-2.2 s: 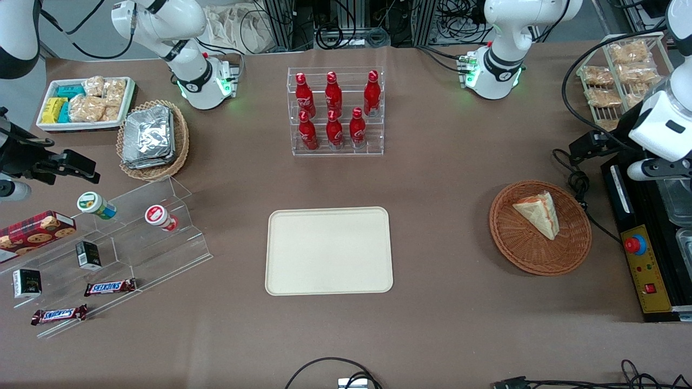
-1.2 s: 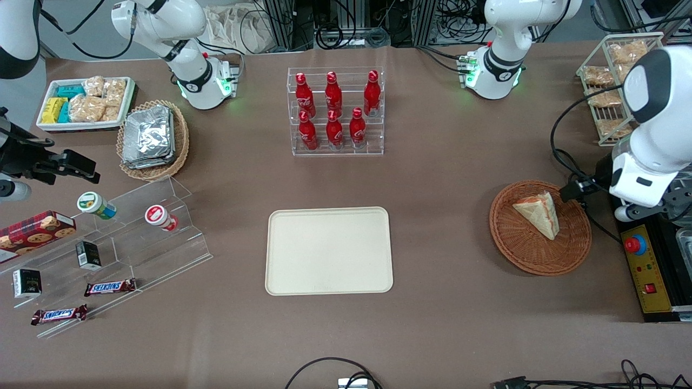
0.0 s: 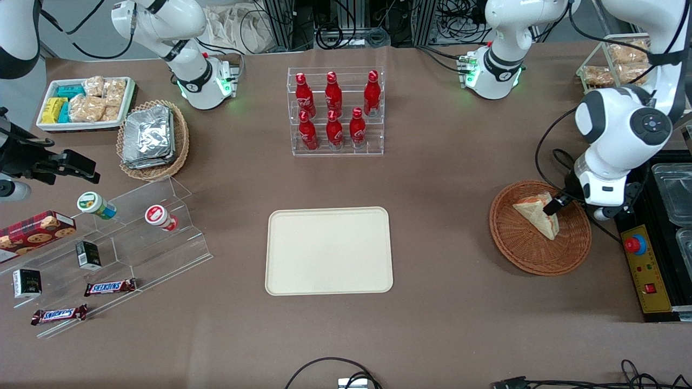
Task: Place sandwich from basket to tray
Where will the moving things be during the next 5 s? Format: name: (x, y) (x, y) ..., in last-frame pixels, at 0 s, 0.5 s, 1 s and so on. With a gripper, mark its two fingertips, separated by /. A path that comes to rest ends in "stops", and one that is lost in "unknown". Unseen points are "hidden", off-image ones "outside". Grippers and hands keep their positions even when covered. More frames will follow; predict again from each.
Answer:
triangular sandwich: (540, 214) (540, 214) (540, 215) (540, 217) (545, 216) (552, 216) (556, 218) (554, 220) (532, 225) (495, 232) (450, 240)
gripper: (546, 212)/(567, 194) (534, 216)/(552, 198) (528, 218)/(545, 201) (531, 214)/(538, 208) (538, 210)/(544, 207) (549, 205)/(556, 205) (555, 206)/(562, 207) (552, 204)/(560, 206) (531, 211)/(540, 212) (493, 216)/(501, 216) (444, 226)/(451, 226)

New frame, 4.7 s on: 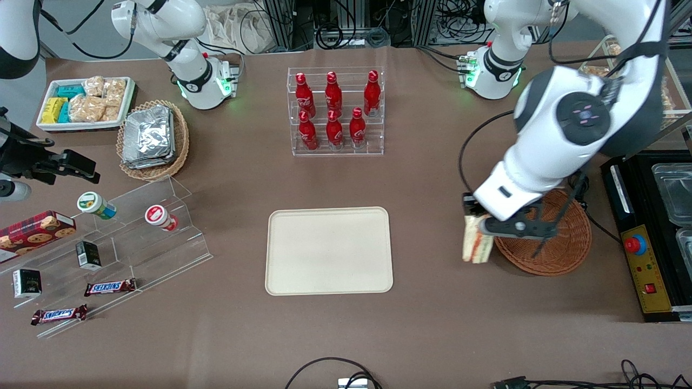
triangular sandwich: (478, 234) (433, 243) (393, 248) (372, 249) (364, 250) stops
gripper: (474, 219)/(481, 220) (428, 231)/(435, 231) (389, 238)/(396, 238) (370, 241)/(376, 241) (363, 241)/(369, 241) (360, 243)/(367, 243) (352, 245)/(374, 244) (347, 254)/(377, 248) (386, 270)/(418, 258) (454, 272)/(490, 256) (493, 262)/(531, 246)

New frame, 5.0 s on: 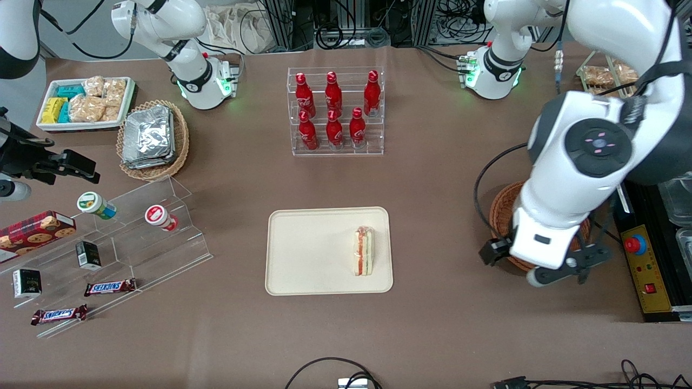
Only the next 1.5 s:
gripper: (491, 263)/(530, 247) (516, 247)/(557, 235) (564, 209)/(608, 201) (589, 168)/(635, 164)

